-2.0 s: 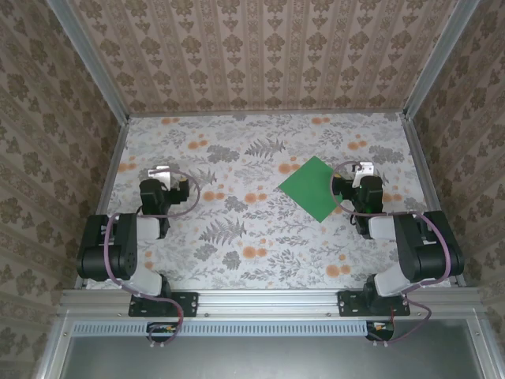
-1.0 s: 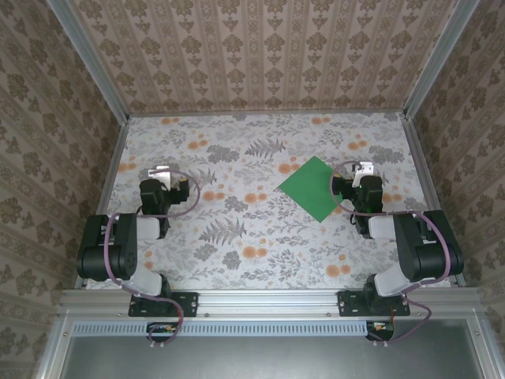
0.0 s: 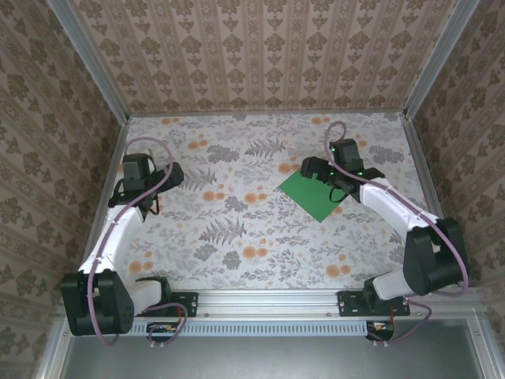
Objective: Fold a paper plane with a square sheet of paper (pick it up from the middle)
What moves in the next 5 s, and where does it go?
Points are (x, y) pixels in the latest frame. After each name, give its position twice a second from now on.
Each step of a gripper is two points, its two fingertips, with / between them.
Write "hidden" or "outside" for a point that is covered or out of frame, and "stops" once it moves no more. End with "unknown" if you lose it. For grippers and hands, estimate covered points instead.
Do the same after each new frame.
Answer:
green square paper sheet: (317, 188) (317, 188) (317, 188) (308, 198) (295, 208) (283, 215) (280, 220) (295, 225) (301, 228) stops
robot's left gripper: (149, 181)/(175, 170) (159, 185)/(184, 176) (164, 188)/(189, 179) (167, 187)/(192, 178) (170, 187)/(195, 180) (185, 188)/(209, 183) (202, 194)/(225, 189) (225, 204)/(248, 198) (222, 203)/(245, 196) stops
robot's right gripper: (306, 168)/(330, 175) (283, 184)/(306, 189) (295, 191)/(320, 198) (297, 204)/(322, 213) (261, 221)/(286, 230) (261, 193)/(281, 197) (270, 191)/(290, 193) (302, 206)/(325, 211) (289, 224)/(314, 215) (291, 232)/(315, 223) (292, 233)/(313, 224)

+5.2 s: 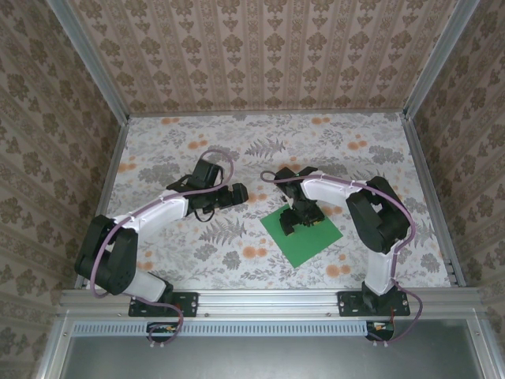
green square paper sheet: (301, 228) (298, 226) (276, 216) (256, 205) (259, 206) (264, 210) (265, 212) stops
robot's left gripper: (220, 204)/(243, 197) (219, 204)/(243, 197) (227, 212)/(247, 202) (241, 206)/(250, 196) (248, 202)/(251, 198) (255, 203)/(255, 203) (262, 201)/(262, 201) (255, 208)/(255, 208) (255, 207)/(255, 207) (242, 205)/(256, 200) (224, 199)/(246, 192)
robot's right gripper: (292, 232)/(312, 225) (296, 230)/(312, 225) (265, 210)/(271, 212) (261, 202)/(266, 208) (262, 201)/(267, 207) (266, 207)/(277, 216) (275, 206)/(290, 214) (272, 208)/(286, 215) (269, 211)/(281, 217) (272, 213)/(282, 217) (273, 214)/(283, 218)

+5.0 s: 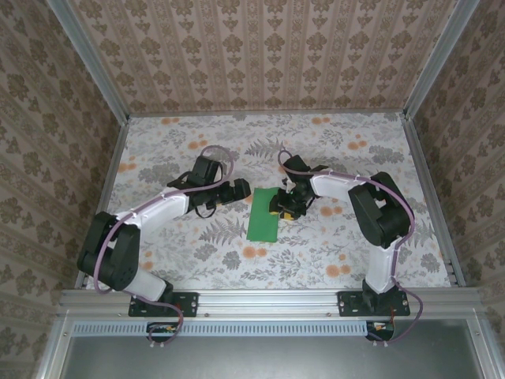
robot's left gripper: (224, 200)/(246, 192) (227, 200)/(249, 195) (231, 203)/(250, 199) (221, 201)/(240, 194) (242, 201)/(252, 199) (257, 208)/(257, 208) (257, 211)/(257, 211) stops
robot's right gripper: (273, 214)/(283, 218) (273, 215)/(284, 220) (273, 216)/(284, 220) (272, 216)/(284, 220) (272, 216)/(284, 220) (272, 217)/(284, 221) (271, 217)/(284, 221) (274, 213)/(288, 215) (266, 211)/(267, 211) (265, 216)/(266, 216) (270, 216)/(270, 216)

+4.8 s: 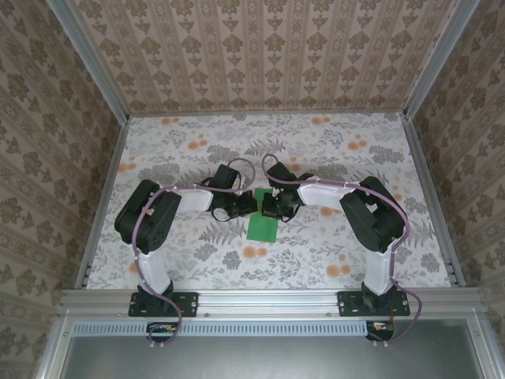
robot's right gripper: (266, 216)/(267, 216) (283, 218)/(283, 218) (278, 209)/(278, 210) (275, 210)/(276, 211) (273, 199)/(273, 200) (280, 198)/(280, 199) (278, 193)/(278, 194) (282, 191)/(282, 192) (284, 198)/(284, 198) (272, 224)/(273, 224) (272, 224)/(273, 225)

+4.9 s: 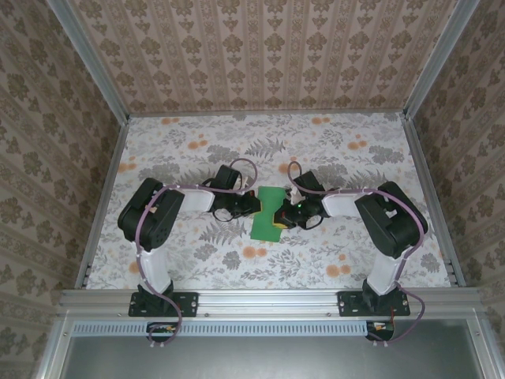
robot's left gripper: (259, 213)/(259, 213) (259, 213)/(259, 213) (259, 213)/(259, 213) (259, 213)/(259, 213) (259, 213)/(259, 213) (259, 211)/(259, 211) (248, 200)/(248, 200) (249, 207)/(255, 206) (270, 222)/(273, 222) (282, 221)/(282, 221) (283, 222)/(283, 222)
robot's right gripper: (273, 224)/(273, 224) (274, 231)/(274, 231) (279, 232)/(279, 232) (268, 228)/(268, 228) (273, 236)/(273, 236) (283, 238)/(284, 238) (267, 201)/(268, 201) (268, 197)/(269, 197) (286, 203)/(287, 203) (289, 206)/(289, 207) (285, 217)/(285, 217)

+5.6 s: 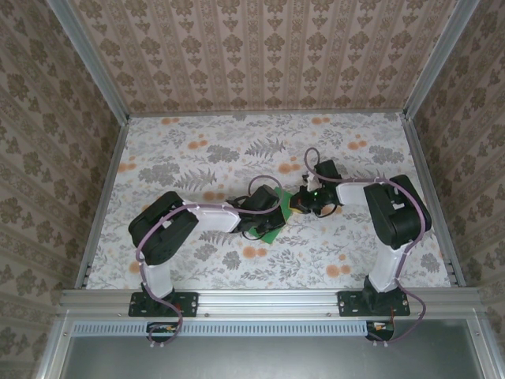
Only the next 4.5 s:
green square paper sheet: (272, 215) (269, 215) (265, 215) stops
robot's left gripper: (281, 224)/(281, 224) (279, 224)/(279, 224) (272, 224)/(272, 224) (271, 226)/(271, 226) (270, 229)/(270, 229) (265, 239)/(265, 239) (255, 245)/(255, 245) (242, 221)/(242, 221) (246, 225)/(246, 225) (232, 219)/(240, 215)
robot's right gripper: (289, 207)/(289, 207) (299, 194)/(300, 194) (281, 209)/(282, 209) (278, 214)/(279, 214) (278, 214)/(279, 215) (278, 215)/(278, 215) (278, 215)/(278, 215) (266, 220)/(267, 220) (256, 240)/(256, 240) (263, 229)/(268, 229)

